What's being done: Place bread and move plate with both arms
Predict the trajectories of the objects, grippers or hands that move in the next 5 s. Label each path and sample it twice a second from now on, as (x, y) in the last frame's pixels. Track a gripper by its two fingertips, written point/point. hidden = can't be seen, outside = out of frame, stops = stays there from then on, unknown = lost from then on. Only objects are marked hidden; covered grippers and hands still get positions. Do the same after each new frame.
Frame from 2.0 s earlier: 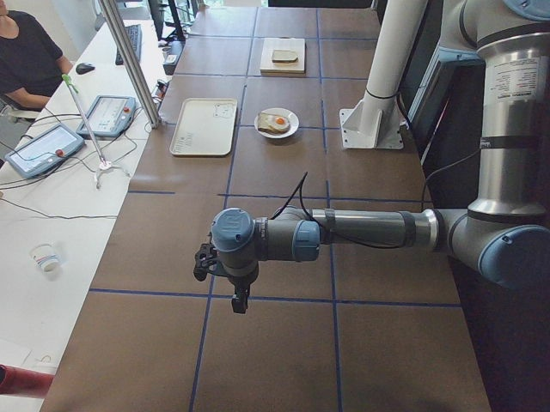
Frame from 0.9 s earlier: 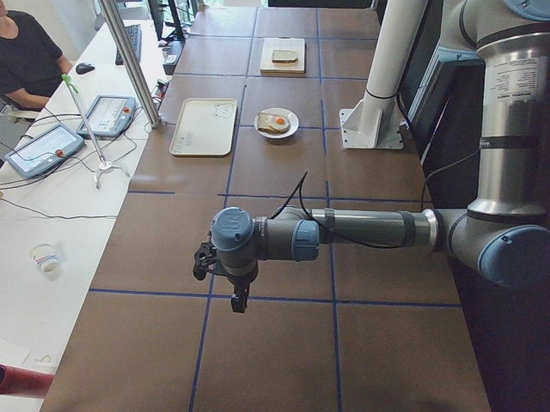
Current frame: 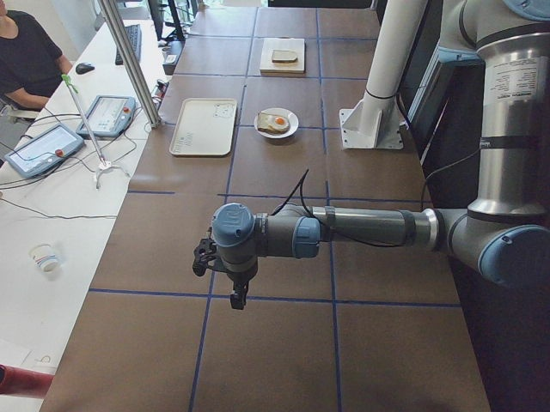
robot's right gripper: (273, 6)/outside (272, 15)/(272, 9) (276, 26)/(277, 20) (280, 38)/(281, 32) (280, 47)/(281, 41) (280, 51)/(281, 46) (283, 54)/(284, 49) (285, 54)/(286, 49) stops

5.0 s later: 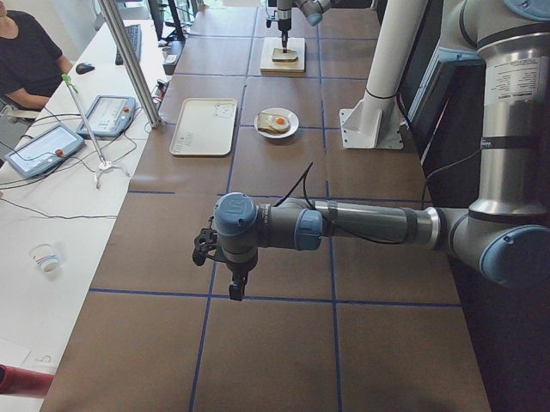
plain bread slice: (284, 55) (284, 56) (278, 57) (273, 61) (274, 83) (276, 105) (274, 111) (272, 114) (273, 116) stops
robot's right gripper: (286, 54)/(286, 53) (286, 53)/(286, 52) (282, 51)/(282, 51) (275, 56)/(275, 56) (278, 84)/(278, 84) (280, 102)/(280, 102) (275, 107)/(275, 107) (275, 109)/(275, 109) (277, 111)/(277, 111) (278, 113)/(278, 113) (271, 105)/(271, 104)

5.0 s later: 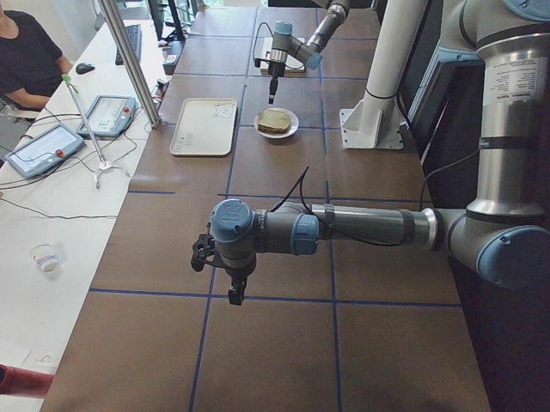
robot's left gripper: (241, 298)/(248, 267) (235, 270)/(243, 241) (231, 220)/(236, 194) (237, 191)/(239, 166) (252, 165)/(251, 142) (270, 151)/(269, 132) (281, 144)/(279, 130) stops
robot's right gripper: (272, 106)/(272, 105) (250, 80)/(253, 79) (236, 57)/(238, 52) (239, 42)/(238, 34) (242, 31)/(240, 23) (247, 24)/(244, 16) stops

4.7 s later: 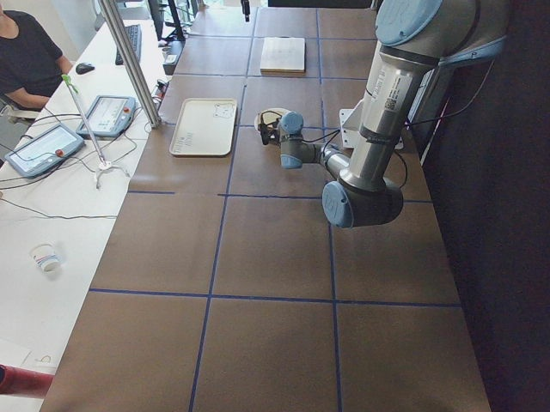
plain bread slice: (274, 118) (273, 114) (271, 110) (261, 107) (239, 107) (218, 107) (202, 115) (195, 121) stops
white round plate: (276, 122) (275, 118) (273, 114) (263, 111) (243, 111) (222, 110) (207, 118) (200, 125) stops
toast with fried egg: (274, 122) (273, 118) (271, 114) (261, 112) (240, 112) (219, 112) (203, 120) (197, 126) stops
robot's left gripper: (280, 142)/(279, 133) (280, 139)/(279, 132) (280, 129)/(279, 128) (276, 116)/(276, 115) (266, 104)/(265, 103) (238, 109)/(238, 108) (218, 127)/(218, 126) (215, 131)/(214, 130) (222, 132)/(211, 118) (227, 140)/(218, 122) (227, 166)/(224, 148)
robot's right gripper: (249, 23)/(246, 16) (249, 24)/(246, 17) (249, 24)/(246, 17) (249, 24)/(246, 16) (249, 24)/(247, 17) (248, 21)/(246, 14) (254, 14)/(253, 7) (259, 10)/(259, 3) (259, 10)/(259, 3) (265, 10)/(264, 3) (276, 6)/outside

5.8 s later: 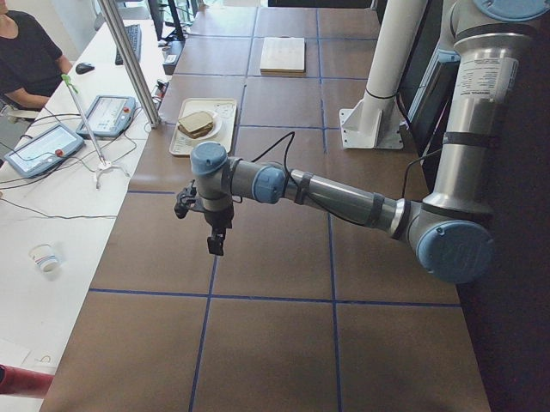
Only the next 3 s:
robot's left gripper: (221, 254)/(229, 229) (228, 296)/(236, 266) (235, 305)/(243, 274) (243, 311)/(249, 280) stops

